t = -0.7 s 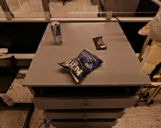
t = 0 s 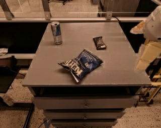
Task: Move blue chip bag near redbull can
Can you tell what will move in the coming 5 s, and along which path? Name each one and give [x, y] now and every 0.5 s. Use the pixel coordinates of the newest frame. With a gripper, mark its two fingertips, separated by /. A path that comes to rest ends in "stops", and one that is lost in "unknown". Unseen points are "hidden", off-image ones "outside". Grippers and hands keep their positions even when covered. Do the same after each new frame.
blue chip bag: [81, 65] [81, 65] [81, 65] [81, 65] [81, 65] [81, 65] [80, 61] [78, 56] [73, 48] [69, 43] [68, 43]
robot gripper with yellow fingers: [130, 32]/[137, 72] [106, 31]/[119, 69] [81, 30]/[102, 66] [72, 36]/[93, 67] [72, 41]/[91, 67] [75, 48]/[88, 66] [79, 50]/[85, 59] [80, 47]/[82, 51] [75, 39]/[76, 44] [71, 35]/[72, 39] [70, 35]/[71, 39]

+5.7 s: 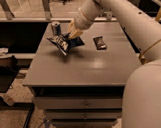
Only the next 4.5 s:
robot gripper with yellow fingers: [68, 35]/[69, 39] [67, 35]/[68, 39] [66, 35]/[68, 39] [66, 35]/[67, 39] [65, 36]/[67, 40] [64, 33]/[67, 43] [62, 28]/[70, 48] [63, 23]/[75, 51] [74, 20]/[84, 50] [82, 17]/[90, 50]

